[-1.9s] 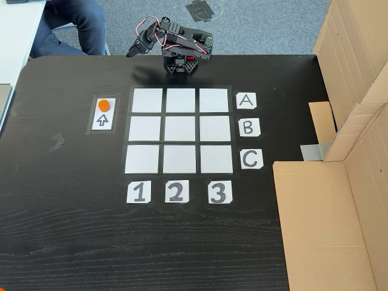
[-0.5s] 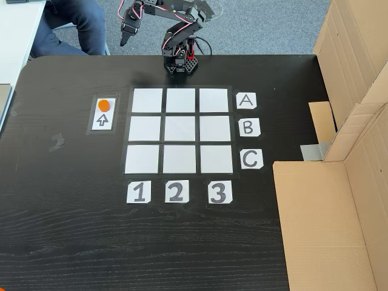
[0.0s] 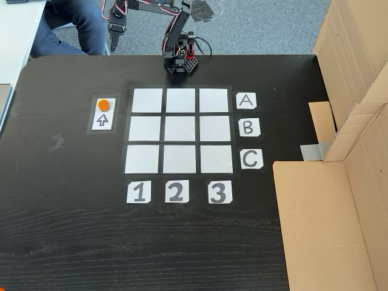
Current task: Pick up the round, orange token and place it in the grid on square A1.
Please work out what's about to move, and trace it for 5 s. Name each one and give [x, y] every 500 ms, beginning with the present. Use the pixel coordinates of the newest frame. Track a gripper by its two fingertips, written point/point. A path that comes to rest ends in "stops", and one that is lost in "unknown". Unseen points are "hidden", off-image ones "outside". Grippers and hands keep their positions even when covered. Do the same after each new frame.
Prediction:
round orange token: [104, 105] [104, 105] [104, 105] [104, 105] [104, 105] [104, 105] [104, 105] [103, 105] [103, 105] [96, 96] [102, 84]
gripper: [112, 45]/[112, 34] [105, 59]/[104, 46] [104, 78]/[101, 65] [103, 93]/[99, 79] [105, 101]/[100, 88] [104, 105]/[100, 91] [106, 106]/[101, 93] [107, 107]/[103, 98] [105, 108]/[103, 101] [97, 100]/[95, 93] [99, 81]/[97, 74]

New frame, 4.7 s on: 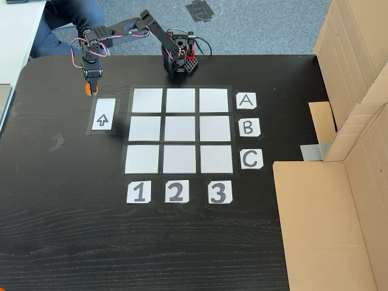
round orange token: [91, 89] [110, 81] [129, 74] [146, 79] [147, 85] [147, 90] [146, 94] stops
gripper: [93, 92]/[92, 85] [105, 73]/[103, 67] [130, 72]/[127, 66] [149, 80]/[144, 75] [151, 87]/[146, 81] [150, 91]/[145, 86] [148, 96]/[143, 90] [147, 97]/[142, 92] [148, 98]/[141, 90] [148, 98]/[138, 87] [134, 97]/[126, 85]

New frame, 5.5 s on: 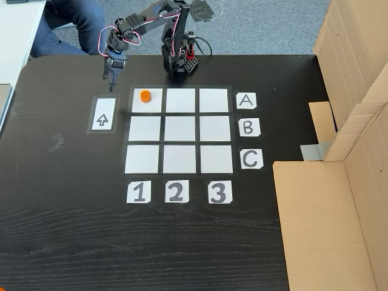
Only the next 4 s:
gripper: [108, 85]/[103, 72] [99, 44]/[98, 32] [120, 24]/[121, 16] [130, 44]/[131, 40] [132, 54]/[133, 51] [130, 59]/[131, 56] stops

